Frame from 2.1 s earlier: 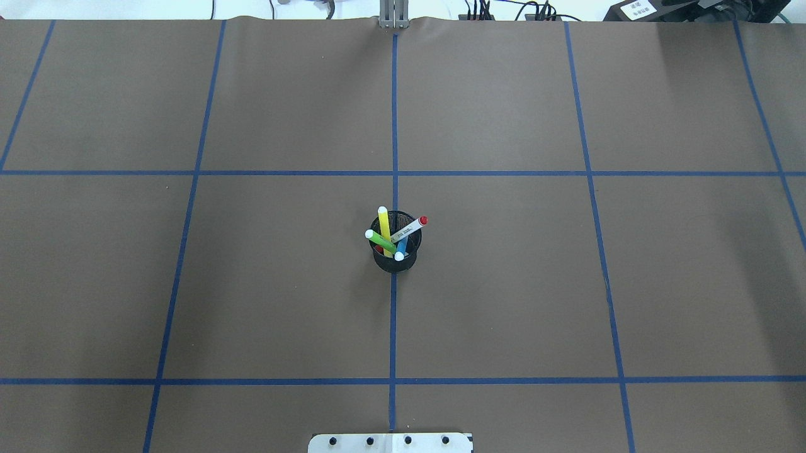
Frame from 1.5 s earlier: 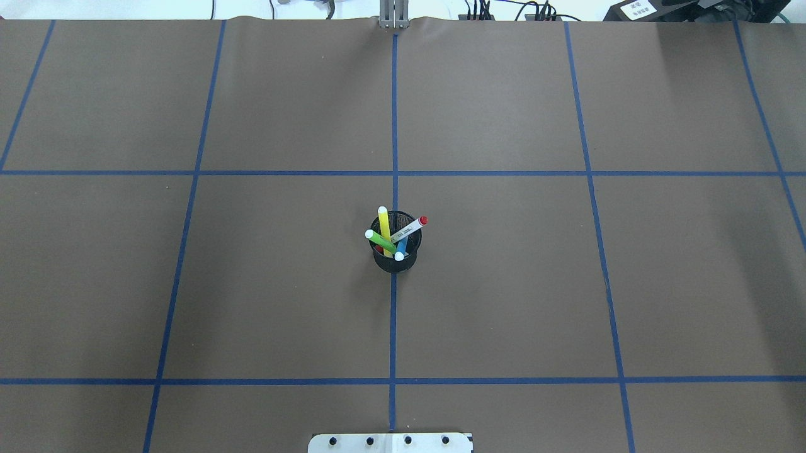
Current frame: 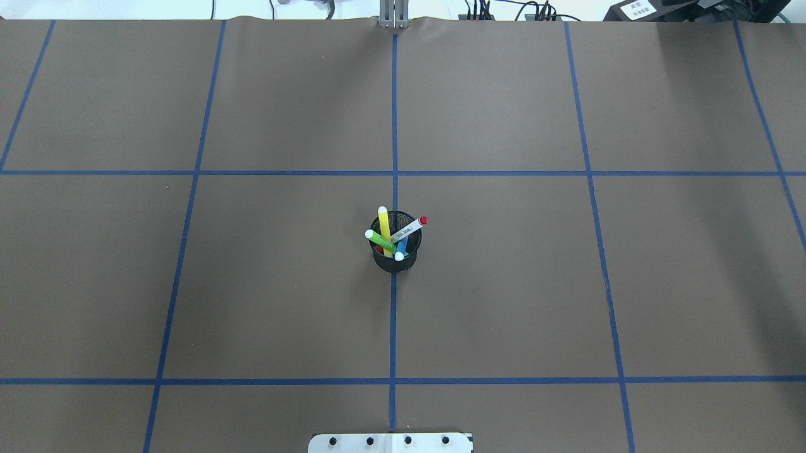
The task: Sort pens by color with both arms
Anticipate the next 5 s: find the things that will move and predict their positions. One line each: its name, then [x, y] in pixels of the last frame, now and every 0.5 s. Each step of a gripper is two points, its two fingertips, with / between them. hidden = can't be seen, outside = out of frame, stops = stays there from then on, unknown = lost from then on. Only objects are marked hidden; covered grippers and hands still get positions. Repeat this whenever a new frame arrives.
robot's right gripper: outside outside [731, 90]/[779, 91] [603, 103]/[656, 112] [498, 140]/[556, 149] [421, 164]/[480, 173] [390, 197]/[435, 202] [382, 246]/[410, 248] [388, 257]/[414, 256] [386, 254]/[411, 253] [388, 255]/[408, 255]

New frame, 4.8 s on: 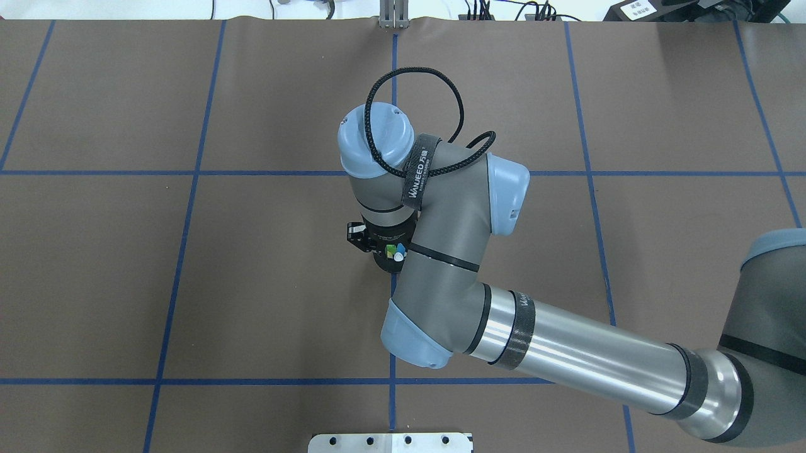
blue pen: [402, 245] [400, 245] [400, 243] [414, 213] [427, 185] hidden hidden [484, 111] [481, 119] [479, 129] [480, 133]
robot's right gripper: [386, 255]/[409, 254] [389, 256]/[406, 255] [392, 255]/[402, 255] [401, 243]/[412, 243] [422, 179]/[433, 179] [441, 127]/[452, 127] [447, 102]/[457, 102] [475, 107]/[484, 107] [481, 133]/[489, 133] [479, 145]/[487, 145] [472, 147]/[491, 147]

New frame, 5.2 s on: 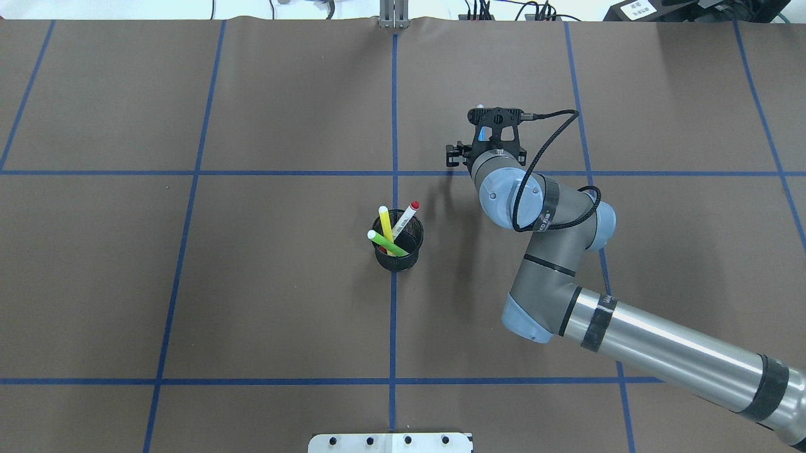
robot's left gripper: outside outside outside/[13, 66] [105, 75]/[160, 88] [233, 117]/[292, 122] [348, 143]/[403, 142] [383, 191]/[431, 188] [390, 208]/[429, 204] [401, 209]/[417, 208] stops
robot's right gripper: [463, 145]/[494, 145] [462, 125]/[505, 127] [491, 96]/[534, 101] [540, 68]/[586, 70] [610, 59]/[654, 55] [665, 62]/[706, 55] [673, 61]/[714, 53] stops

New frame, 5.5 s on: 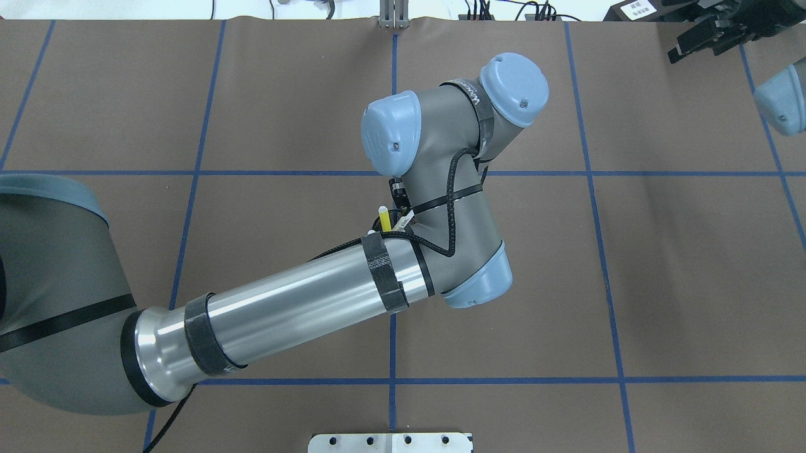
white pen with red cap: [401, 225] [403, 223] [404, 221] hidden [452, 131] hidden hidden hidden hidden hidden [448, 118]
robot's left gripper: [402, 210]/[419, 209] [406, 207]/[416, 207] [407, 205]/[417, 204] [425, 186]/[437, 186] [443, 135]/[456, 134] [454, 93]/[467, 92] [458, 71]/[469, 71] [454, 67]/[464, 67] [441, 80]/[450, 80] [440, 87]/[449, 87] [444, 102]/[455, 102]

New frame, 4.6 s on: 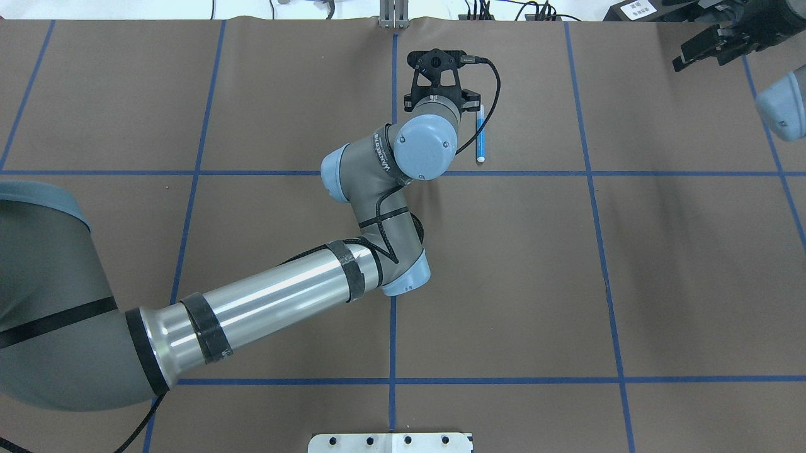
robot's left gripper: [441, 89]/[450, 89] [444, 106]/[456, 107] [443, 110]/[464, 110] [441, 99]/[488, 103] [421, 87]/[474, 95] [292, 75]/[349, 95] [190, 50]/[246, 76] [128, 28]/[183, 57] [113, 16]/[170, 45] stops
robot's right gripper: [676, 67]/[717, 61] [676, 67]/[717, 61] [675, 66]/[716, 60] [673, 63]/[714, 57] [656, 55]/[699, 53] [575, 68]/[621, 78] [466, 104]/[519, 123] [390, 147]/[446, 166] [346, 184]/[398, 199] [355, 230]/[395, 240] [363, 246]/[394, 253]

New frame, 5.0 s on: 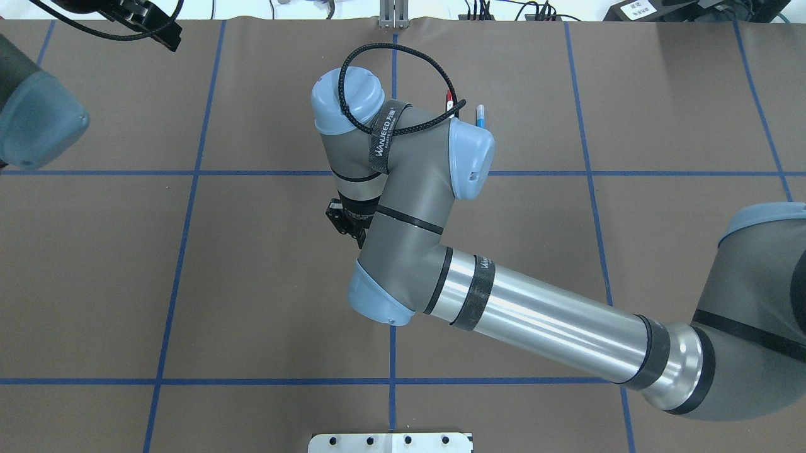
green pen: hidden hidden hidden hidden hidden hidden [405, 140] hidden hidden hidden [411, 116]
robot's left gripper: [116, 14]/[174, 43] [118, 16]/[175, 45] [119, 18]/[176, 47] [120, 19]/[177, 48] [120, 20]/[177, 48] [123, 22]/[179, 50] [128, 28]/[184, 56] [133, 35]/[188, 62] [143, 45]/[197, 72] [158, 51]/[210, 76] [161, 52]/[213, 76]
robot's right gripper: [363, 246]/[394, 253] [365, 246]/[387, 251] [367, 246]/[385, 250] [371, 244]/[384, 247] [375, 238]/[385, 240] [385, 226]/[396, 229] [394, 171]/[407, 173] [395, 119]/[407, 120] [384, 95]/[394, 95] [396, 117]/[405, 117] [396, 130]/[407, 129]

